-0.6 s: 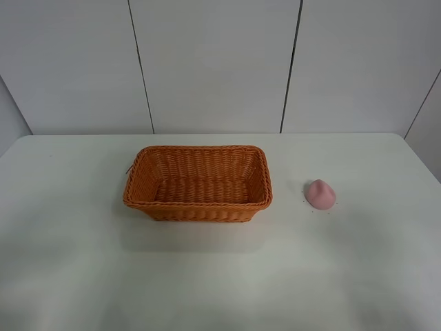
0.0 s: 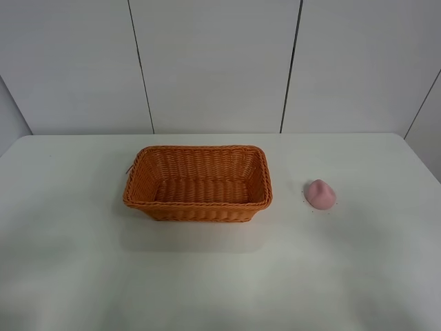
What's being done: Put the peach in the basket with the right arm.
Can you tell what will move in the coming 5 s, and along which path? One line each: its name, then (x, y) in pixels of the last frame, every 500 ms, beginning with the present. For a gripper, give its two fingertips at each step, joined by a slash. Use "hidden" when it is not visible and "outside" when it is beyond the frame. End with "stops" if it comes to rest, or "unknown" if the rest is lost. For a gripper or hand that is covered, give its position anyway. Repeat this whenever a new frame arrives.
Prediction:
pink peach: (320, 194) (320, 194) (320, 194) (320, 194) (320, 194) (323, 195) (329, 169) (329, 129) (287, 136) (221, 162) (206, 188)
black gripper: outside outside outside (310, 177)/(353, 175) (304, 192)/(345, 190) (309, 202)/(336, 200) (326, 174)/(336, 164) (326, 135)/(337, 124) (284, 140)/(294, 130) (219, 165)/(226, 156) (193, 190)/(223, 176)

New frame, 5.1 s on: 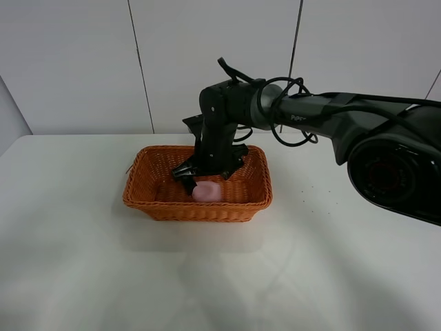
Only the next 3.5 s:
black gripper: (190, 194)/(225, 179) (180, 154)/(221, 140) (218, 122)/(260, 114) (295, 105)/(336, 105) (315, 107)/(358, 108) (361, 171)/(402, 167) (392, 216)/(433, 210) outside

